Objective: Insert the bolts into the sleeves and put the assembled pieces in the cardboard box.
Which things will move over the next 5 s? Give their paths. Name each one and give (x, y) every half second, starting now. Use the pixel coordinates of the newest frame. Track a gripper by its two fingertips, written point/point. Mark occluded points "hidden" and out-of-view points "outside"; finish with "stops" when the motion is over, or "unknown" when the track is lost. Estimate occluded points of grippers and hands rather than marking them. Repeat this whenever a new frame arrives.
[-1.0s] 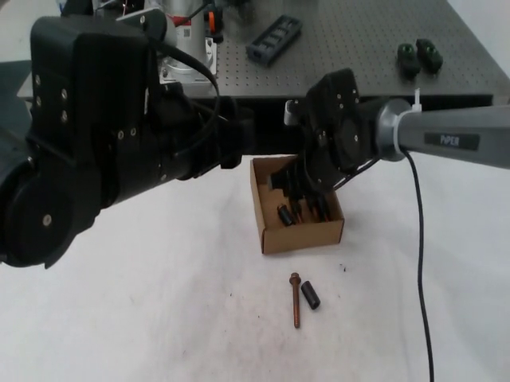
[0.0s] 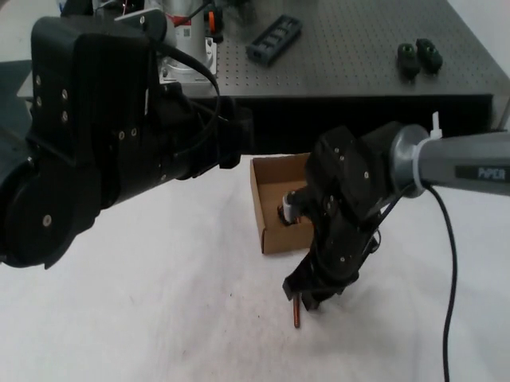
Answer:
copper-colored bolt: (296, 299) (296, 299) (296, 299) (296, 299) (298, 271) (302, 224) (307, 176) (313, 162) (322, 169) (330, 176) (318, 146)
black cylindrical sleeve: (311, 294) (311, 294) (363, 292) (436, 279) (426, 270) (377, 254) (328, 239) (313, 220) (322, 199) (330, 179) (317, 141)
left gripper: (251, 114)/(241, 132) (257, 164)/(245, 178) (283, 265)/(259, 269) (306, 295)/(279, 291) (309, 268)/(289, 268) (312, 214)/(300, 221) (315, 160)/(310, 173) (316, 137)/(315, 153) (316, 134)/(315, 151) (316, 131)/(315, 150) (238, 126)/(245, 147)
right gripper: (302, 302)/(318, 307) (305, 301)/(317, 304) (357, 297)/(369, 299) (425, 279)/(437, 284) (415, 268)/(425, 276) (368, 252)/(373, 264) (321, 236)/(320, 251) (307, 216)/(304, 232) (314, 194)/(312, 210) (322, 172)/(319, 187) (312, 138)/(309, 153)

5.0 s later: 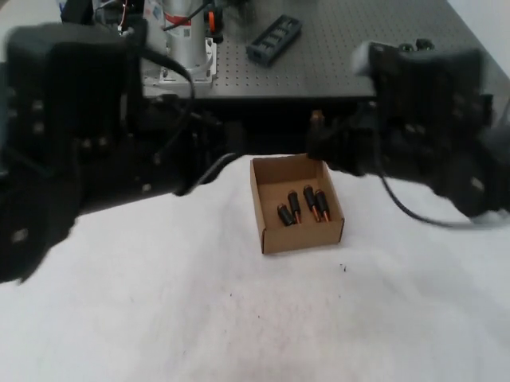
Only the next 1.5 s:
copper-colored bolt: (318, 146) (308, 207) (305, 214) (305, 214)
black cylindrical sleeve: (317, 141) hidden (302, 210) (302, 210)
left gripper: (238, 126)/(245, 147) (147, 212)/(151, 268) (144, 326)/(138, 380) (136, 310)/(130, 380)
right gripper: (312, 138)/(309, 153) (300, 208)/(313, 207) (300, 198)/(320, 201) (367, 208)/(382, 254)

